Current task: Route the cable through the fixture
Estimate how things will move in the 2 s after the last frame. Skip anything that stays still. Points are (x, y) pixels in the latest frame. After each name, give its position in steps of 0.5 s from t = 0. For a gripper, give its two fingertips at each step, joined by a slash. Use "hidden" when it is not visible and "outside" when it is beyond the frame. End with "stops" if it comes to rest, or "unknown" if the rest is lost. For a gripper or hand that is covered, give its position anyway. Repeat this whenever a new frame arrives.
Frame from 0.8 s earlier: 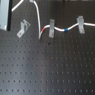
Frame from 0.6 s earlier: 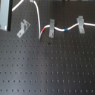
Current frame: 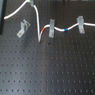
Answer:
white cable with colored tape: (41, 34) (41, 34) (42, 31) (42, 31) (43, 30)
robot gripper: (32, 7)/(34, 6) (26, 11)/(28, 11) (20, 16)/(22, 15) (21, 18)/(23, 17) (23, 20)/(25, 19)

